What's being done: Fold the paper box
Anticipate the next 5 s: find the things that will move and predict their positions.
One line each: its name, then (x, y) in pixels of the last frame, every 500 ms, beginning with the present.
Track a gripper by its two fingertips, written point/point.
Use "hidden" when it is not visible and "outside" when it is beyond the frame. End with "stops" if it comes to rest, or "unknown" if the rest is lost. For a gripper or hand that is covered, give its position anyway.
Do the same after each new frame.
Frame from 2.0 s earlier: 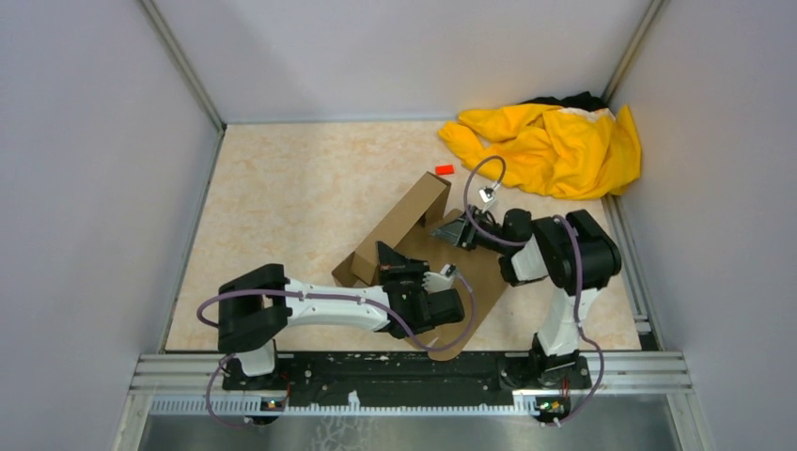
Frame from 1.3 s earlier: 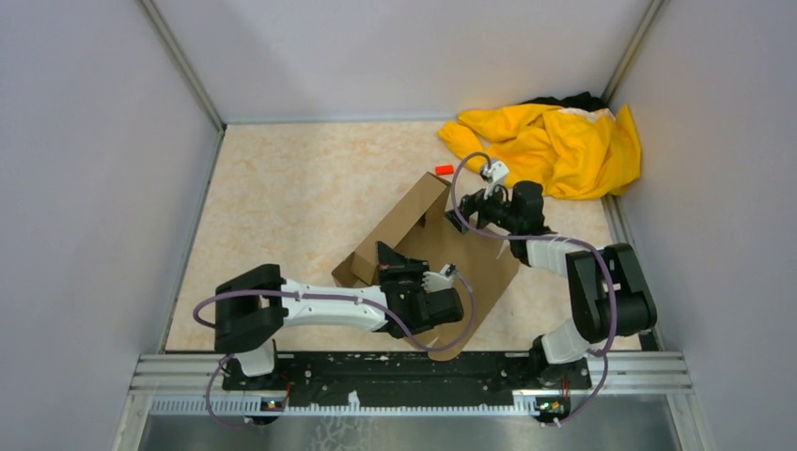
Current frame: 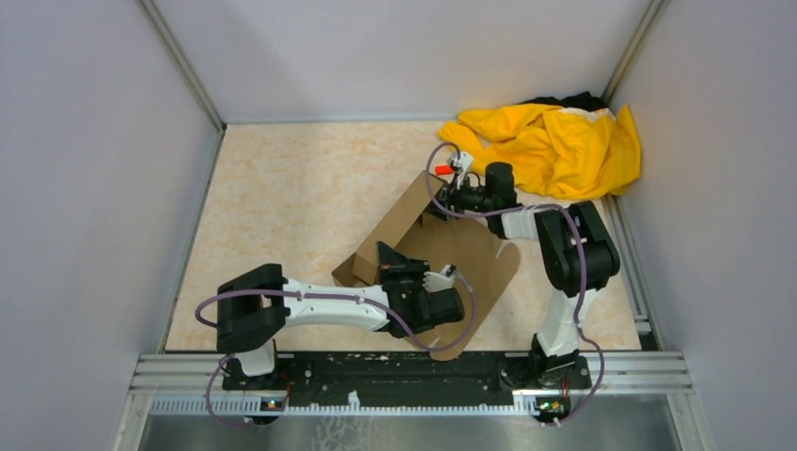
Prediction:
brown cardboard box: (428, 264) (428, 265) (428, 267) (422, 269) (405, 259) (405, 258) (406, 258) (407, 256) stops
robot's left gripper: (381, 246)/(381, 246) (381, 246)/(381, 246) (381, 247)/(381, 247) (380, 234)/(382, 242) (365, 211)/(380, 222) (288, 205)/(314, 205) (271, 224)/(295, 219) (281, 219)/(304, 213) (300, 214)/(321, 213) (312, 216)/(332, 216) (312, 221)/(334, 219)
robot's right gripper: (423, 207)/(430, 199) (426, 200)/(426, 200) (432, 202)/(432, 202) (444, 208)/(444, 208) (449, 207)/(449, 207) (450, 206)/(450, 206) (449, 206)/(449, 206) (448, 204)/(448, 204) (442, 200)/(443, 200) stops

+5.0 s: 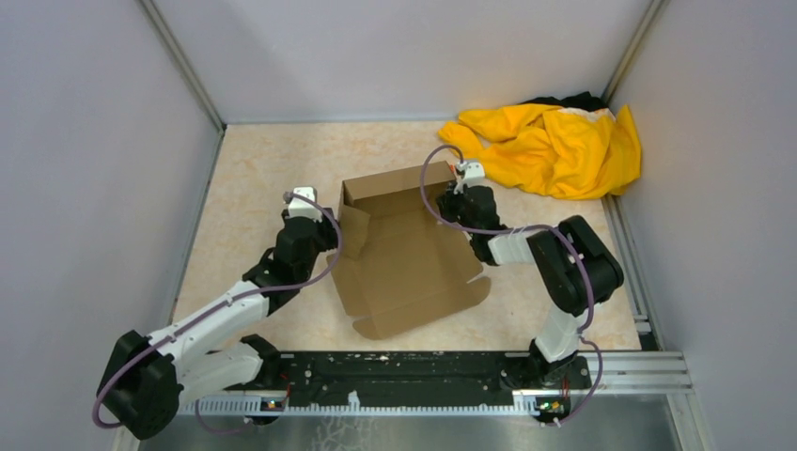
brown cardboard box: (406, 250) (395, 252) (397, 257) (404, 262) (404, 263) (400, 262) (402, 264) (413, 277) stops
robot's left gripper: (312, 221)/(334, 220) (308, 230)/(331, 229) (310, 232)/(336, 231) (319, 235)/(344, 237) (322, 242)/(346, 244) (330, 253)/(353, 255) (340, 253)/(363, 259) (337, 251)/(359, 259) (310, 262)/(330, 258) (298, 264)/(320, 257) (307, 262)/(332, 256)
robot's right gripper: (438, 199)/(438, 199) (431, 203)/(431, 203) (438, 211)/(438, 211) (441, 212)/(441, 212) (441, 212)/(441, 212) (440, 212)/(440, 212) (440, 214)/(440, 214) (451, 224)/(451, 224) stops

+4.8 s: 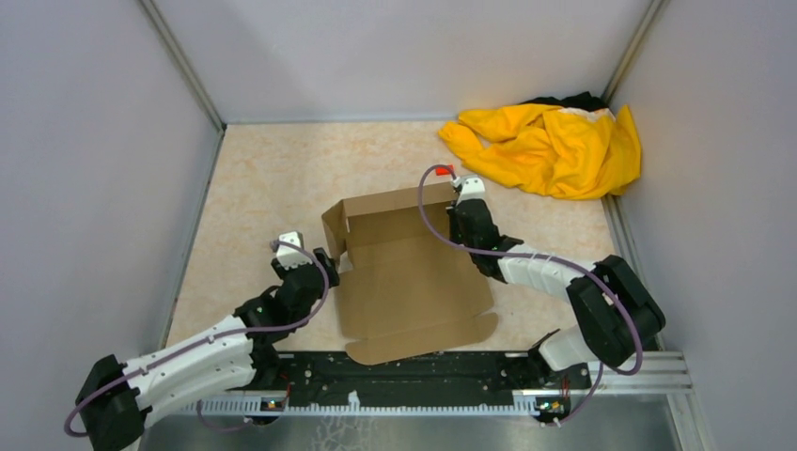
brown cardboard box: (408, 272) (410, 283) (412, 294) (412, 296) (413, 289) (413, 283) (410, 281) (408, 279) stops
robot's left gripper: (307, 265)/(332, 259) (311, 235)/(337, 229) (318, 201)/(350, 200) (325, 215)/(355, 219) (321, 220)/(350, 224) (322, 220)/(351, 225) (326, 221)/(355, 226) (326, 220)/(355, 225) (328, 221)/(357, 226) (327, 219)/(356, 225) (318, 203)/(354, 209)
robot's right gripper: (454, 222)/(454, 222) (449, 223)/(449, 223) (448, 238)/(448, 238) (442, 246)/(442, 246) (432, 236)/(432, 236) (433, 233)/(433, 233) (425, 235)/(427, 231) (411, 240)/(417, 230) (403, 230)/(418, 209) (376, 176)/(403, 151) (412, 138)/(460, 134)

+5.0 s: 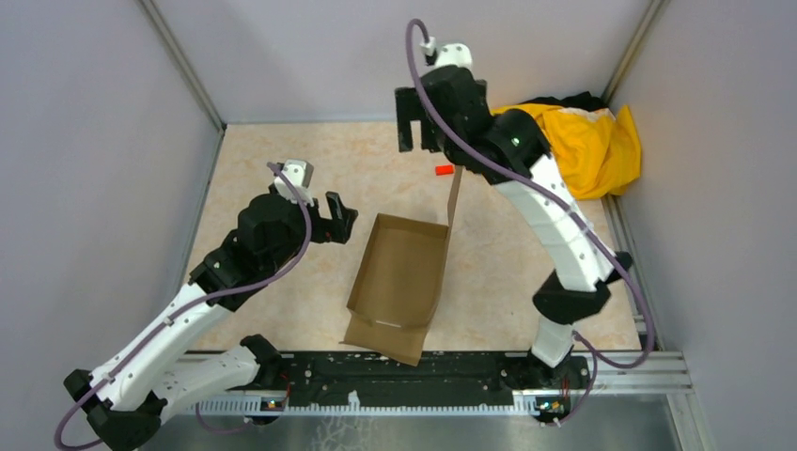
brown cardboard box: (405, 277) (405, 277) (407, 276) (403, 275) (409, 272) (414, 246) (401, 237) (394, 237) (396, 239) stops
robot's left gripper: (318, 204)/(354, 210) (323, 206)/(358, 212) (323, 216)/(357, 223) (324, 220)/(358, 227) (325, 223)/(359, 230) (319, 220)/(353, 227) (318, 226)/(351, 233) (306, 241)/(341, 244) (307, 248)/(341, 249) (307, 255)/(341, 255) (308, 260)/(342, 260)
robot's right gripper: (406, 131)/(454, 125) (414, 223)/(459, 222) (428, 234)/(471, 236) (433, 232)/(474, 234) (454, 235)/(454, 235) (427, 195)/(427, 195) (402, 185)/(402, 185) (392, 200)/(392, 200) (389, 215)/(395, 187) (386, 188)/(406, 149) (477, 178)/(517, 179)

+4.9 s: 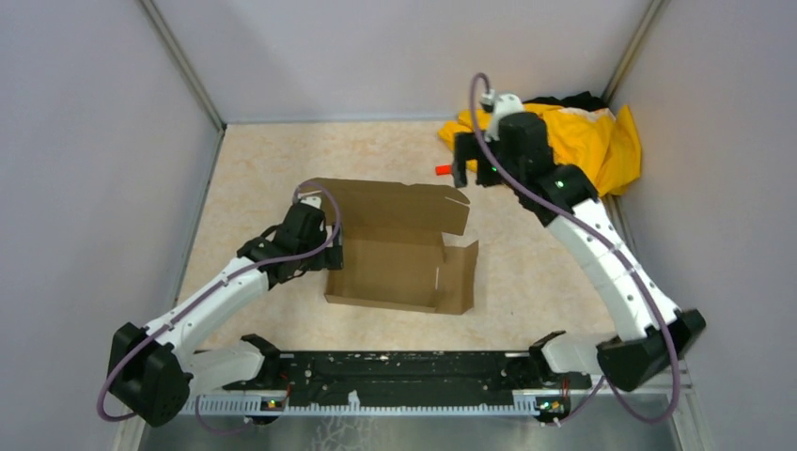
brown cardboard box: (394, 244) (394, 244) (393, 244) (393, 243) (392, 242) (386, 240) (381, 231) (384, 237) (387, 238) stops
robot's left gripper: (306, 259)/(340, 258) (308, 257)/(342, 257) (315, 249)/(346, 249) (322, 253)/(352, 254) (327, 266)/(346, 266) (328, 273)/(342, 272) (328, 274)/(340, 274) (328, 275)/(340, 274) (333, 277)/(344, 277) stops
robot's right gripper: (452, 168)/(492, 161) (503, 230)/(516, 237) (493, 244)/(503, 250) (487, 256)/(493, 260) (471, 265)/(476, 269) (461, 261)/(465, 264) (451, 257)/(456, 260) (444, 266)/(449, 269) (439, 270)/(444, 272) (442, 254)/(451, 257) (448, 234)/(456, 237)

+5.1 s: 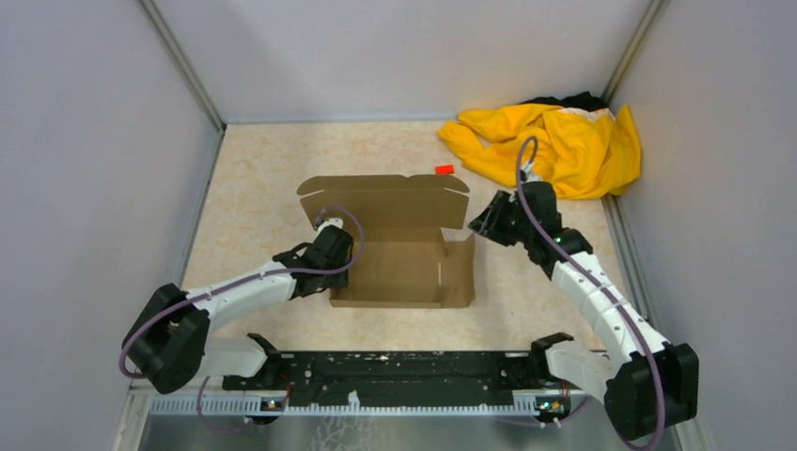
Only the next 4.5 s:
robot's right gripper: (471, 225)/(478, 228) (486, 240)/(496, 243) (470, 242)/(478, 244) (471, 246)/(471, 246) (461, 245)/(461, 245) (461, 259)/(461, 259) (450, 247)/(450, 247) (430, 240)/(430, 240) (425, 248)/(432, 248) (444, 218)/(450, 218)

